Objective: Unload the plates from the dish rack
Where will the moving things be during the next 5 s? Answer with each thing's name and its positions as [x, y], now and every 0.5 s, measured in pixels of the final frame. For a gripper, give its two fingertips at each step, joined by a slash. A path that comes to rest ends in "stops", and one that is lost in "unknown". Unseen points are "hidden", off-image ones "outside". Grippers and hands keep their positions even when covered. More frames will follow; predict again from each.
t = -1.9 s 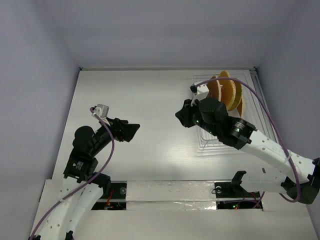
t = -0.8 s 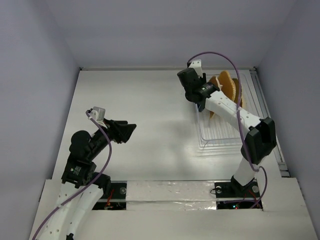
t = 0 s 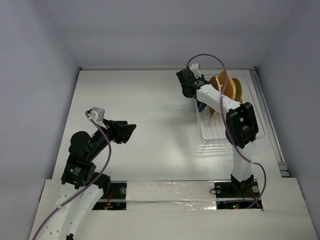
dark blue leaf-shaped plate: [202, 98] [202, 98] [200, 93] [197, 88] [145, 100] [124, 110] [117, 117] stops
left gripper: [137, 125]/[134, 127] [137, 125]/[134, 127] [137, 125]/[134, 127] [137, 125]/[134, 127] [135, 124]/[133, 126] [134, 124]/[132, 126] [134, 124]/[132, 126] [133, 123]/[132, 125] [129, 123]/[127, 125] [130, 123]/[129, 125] [133, 123]/[131, 125]
right gripper: [198, 94]/[204, 91] [198, 93]/[202, 91] [197, 89]/[201, 88] [195, 85]/[198, 84] [153, 94]/[155, 96] [132, 106]/[134, 109] [123, 112]/[129, 115] [124, 106]/[137, 110] [188, 92]/[193, 95] [206, 94]/[214, 95] [212, 97]/[221, 96]

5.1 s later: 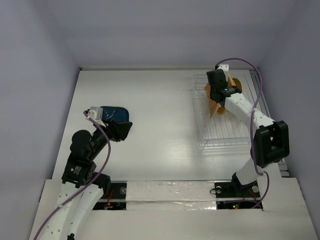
fan-shaped orange wicker plate: [213, 95] [214, 95] [214, 87] [182, 91] [154, 113] [155, 116] stops
right gripper: [213, 97]/[220, 96] [214, 95]/[218, 95] [213, 86]/[216, 86] [192, 94]/[195, 96] [167, 112]/[169, 114] [165, 115]/[168, 117] [175, 113]/[178, 116] [198, 105]/[201, 108] [222, 100]/[232, 102] [222, 97]/[230, 98] [224, 96]/[228, 97]

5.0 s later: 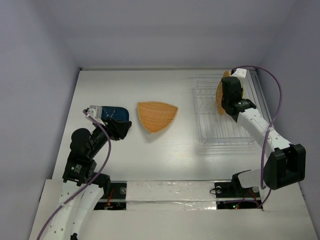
rounded square bamboo plate: [225, 92] [229, 87] [208, 79] [157, 101] [153, 106] [155, 110] [156, 114] [159, 116] stops
right gripper: [225, 96]/[228, 97] [228, 98]/[231, 99] [218, 92]/[219, 95] [169, 104]/[172, 106] [165, 110]/[167, 112] [165, 114]/[168, 116] [166, 116]/[170, 119] [167, 114]/[176, 123] [166, 118]/[176, 125] [164, 125]/[172, 131] [175, 123]/[179, 128]

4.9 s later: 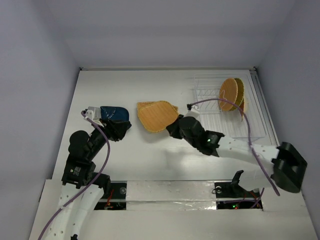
round orange wicker plate: [229, 94] [229, 94] [229, 94] [229, 94] [231, 92] [227, 83] [184, 92] [158, 105] [154, 110] [156, 113] [159, 114]
right gripper: [166, 127]/[170, 133] [198, 111]/[205, 115] [226, 95]/[234, 98] [228, 95]/[233, 96] [229, 95]/[232, 96] [226, 95]/[229, 97] [192, 96]/[194, 98] [169, 105]/[171, 107] [165, 110]/[167, 112] [166, 114]/[168, 116] [172, 114]/[177, 117]

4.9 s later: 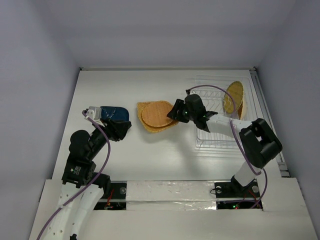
round green-rimmed bamboo plate: [234, 97] [234, 97] [234, 97] [234, 97] [233, 97] [233, 96] [231, 88] [189, 94] [157, 107] stops
right gripper: [167, 116]/[172, 119] [186, 109]/[190, 112] [210, 103]/[216, 105] [231, 99]/[240, 101] [234, 95]/[240, 97] [231, 95]/[235, 97] [230, 94]/[233, 96] [197, 97]/[199, 99] [169, 103]/[171, 105] [169, 106]/[172, 109] [178, 105]/[183, 109]

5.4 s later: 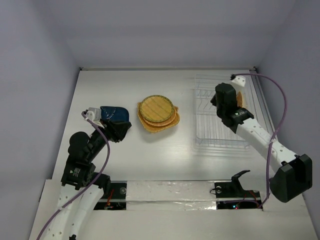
small pointed wicker dish: [240, 104] hidden [241, 104] [244, 104] [245, 103] [247, 102] [251, 103] [249, 104] hidden [227, 109] [226, 110]
white wire dish rack: [226, 110] [226, 110] [227, 110] [229, 110] [229, 110] [228, 109] [228, 107] [224, 107] [215, 112] [214, 114] [214, 114]
left gripper: [131, 122]/[130, 125] [131, 126]/[130, 128] [132, 130]/[131, 132] [131, 131]/[130, 134] [131, 131]/[130, 134] [132, 131]/[130, 133] [132, 130]/[131, 133] [133, 130]/[132, 132] [136, 130]/[134, 131] [139, 128]/[137, 131] [138, 127]/[136, 130]
right gripper: [211, 101]/[216, 105] [231, 103]/[245, 104] [236, 105]/[248, 103] [239, 103]/[245, 101] [240, 102]/[245, 100] [241, 101]/[246, 100] [243, 100]/[248, 99] [236, 105]/[242, 104] [225, 107]/[238, 106] [217, 107]/[245, 103] [214, 98]/[243, 95]

